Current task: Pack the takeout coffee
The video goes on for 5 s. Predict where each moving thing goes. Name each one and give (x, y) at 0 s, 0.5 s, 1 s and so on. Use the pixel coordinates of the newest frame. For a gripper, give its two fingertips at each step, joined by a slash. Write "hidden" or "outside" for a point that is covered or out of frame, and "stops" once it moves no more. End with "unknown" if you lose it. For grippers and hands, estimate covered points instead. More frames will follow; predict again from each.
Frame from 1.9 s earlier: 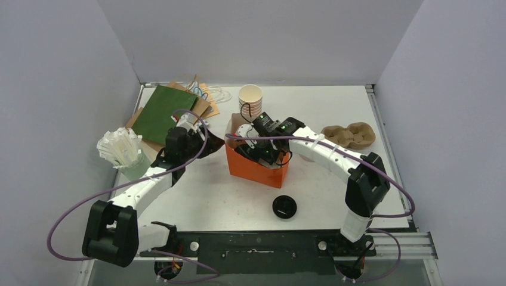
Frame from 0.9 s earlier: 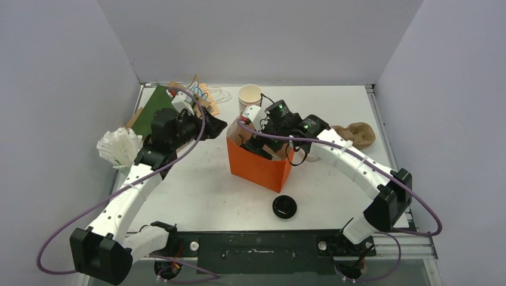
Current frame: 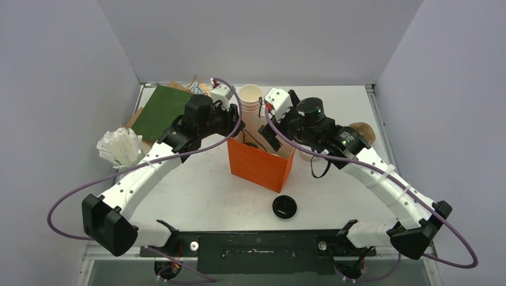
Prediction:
orange paper bag: (259, 156) (260, 155) (250, 147) (239, 140) (236, 138) stops
left gripper: (243, 128)/(243, 124) (236, 131)/(237, 127) (219, 126)/(220, 123) (210, 123)/(211, 119) (209, 122)/(209, 116) (196, 135)/(195, 128) (191, 149)/(187, 141) (173, 145)/(169, 134) (130, 142)/(124, 131) (116, 137)/(109, 127) (120, 136)/(115, 129)
right gripper: (261, 130)/(277, 149) (276, 122)/(287, 145) (288, 115)/(294, 138) (304, 105)/(306, 131) (309, 100)/(306, 127) (316, 107)/(310, 134) (321, 123)/(313, 147) (321, 125)/(313, 149) (316, 128)/(307, 152) stops

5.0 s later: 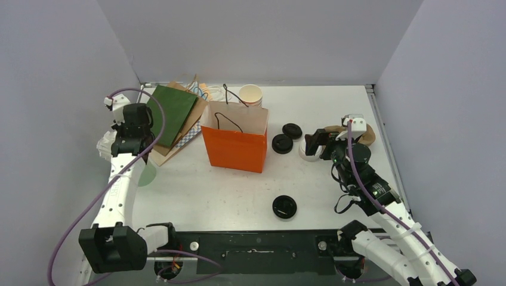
white wrapped straws: hidden hidden (124, 95) (162, 79) (198, 69) (227, 89) (227, 109) (226, 130) stops
left gripper: (120, 136)/(115, 129) (120, 118)/(117, 113) (115, 84)/(117, 79) (142, 63)/(145, 58) (171, 49)/(173, 43) (204, 68)/(207, 62) (211, 80)/(216, 70) (206, 91)/(210, 81) (191, 136)/(192, 126) (175, 142)/(188, 133) (159, 148)/(184, 141)
right gripper: (317, 131)/(308, 154) (317, 130)/(308, 154) (316, 130)/(307, 154) (316, 130)/(307, 154) (316, 130)/(308, 154) (317, 130)/(308, 155) (318, 131)/(308, 155) (316, 131)/(307, 155) (312, 133)/(308, 156) (319, 139)/(329, 154) (325, 144)/(350, 152)

